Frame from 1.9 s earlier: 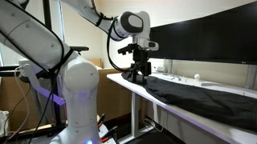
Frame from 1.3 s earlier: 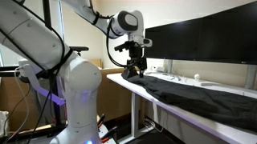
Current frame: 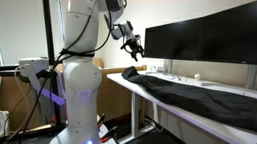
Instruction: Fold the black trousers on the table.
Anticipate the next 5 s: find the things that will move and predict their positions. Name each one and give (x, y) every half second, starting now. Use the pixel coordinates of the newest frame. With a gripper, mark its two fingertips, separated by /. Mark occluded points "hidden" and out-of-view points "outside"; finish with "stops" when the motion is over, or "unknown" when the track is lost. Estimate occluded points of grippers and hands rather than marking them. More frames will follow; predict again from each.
gripper: (143, 58)/(138, 61) (136, 58)/(131, 62) (130, 55)/(126, 59) (129, 59)/(124, 63) (127, 61)/(121, 63) (125, 66)/(119, 67) (126, 69)/(120, 70) (126, 71)/(121, 73) (128, 70)/(123, 73) (130, 70)/(126, 73) (130, 72)/(129, 73)

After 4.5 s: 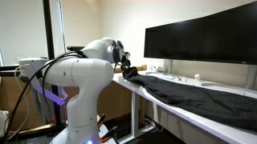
black trousers: (198, 98) (198, 98) (198, 98) (197, 97) (195, 96) (194, 95) (192, 94) (191, 93) (190, 90) (190, 88) (190, 86)
gripper: (130, 70)/(126, 73) (130, 72)/(129, 73) (132, 69)/(132, 70) (134, 63)/(133, 64) (134, 55)/(134, 55) (134, 49)/(133, 50) (134, 45)/(134, 46) (137, 39)/(137, 40) (141, 31)/(141, 32) (144, 25)/(144, 26) (147, 20)/(147, 21)

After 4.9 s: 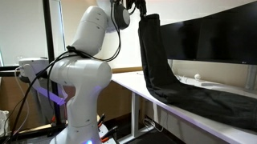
black trousers: (190, 87) (190, 84) (191, 81) (192, 79) (194, 77) (196, 75) (198, 75) (201, 75) (202, 76) (203, 78) (203, 79)
gripper: (146, 21)/(146, 22) (156, 14)/(155, 16) (169, 7)/(168, 8) outside/(178, 0) (179, 0)/(178, 2) outside outside/(184, 0) (193, 5)/(191, 7) (196, 9)/(194, 11) (197, 12)/(195, 14) (197, 16)/(195, 18)

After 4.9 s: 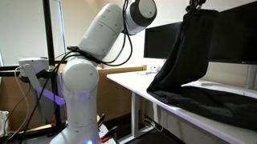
black trousers: (204, 79) (203, 79) (206, 82) (208, 84) (210, 85) (212, 87) (214, 87) (217, 91) (218, 95) (217, 98) (214, 101)
gripper: (197, 15)/(195, 17) (195, 17)/(193, 19) (203, 22)/(201, 24) (214, 29)/(212, 31) (217, 32)/(214, 34) (221, 35)/(218, 37) (228, 38)/(225, 40) (238, 48)/(235, 50) outside/(253, 64) outside outside

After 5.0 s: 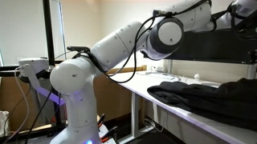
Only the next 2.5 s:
gripper: outside outside outside outside/(251, 47) (239, 33)/(216, 43) (208, 32)/(192, 39)

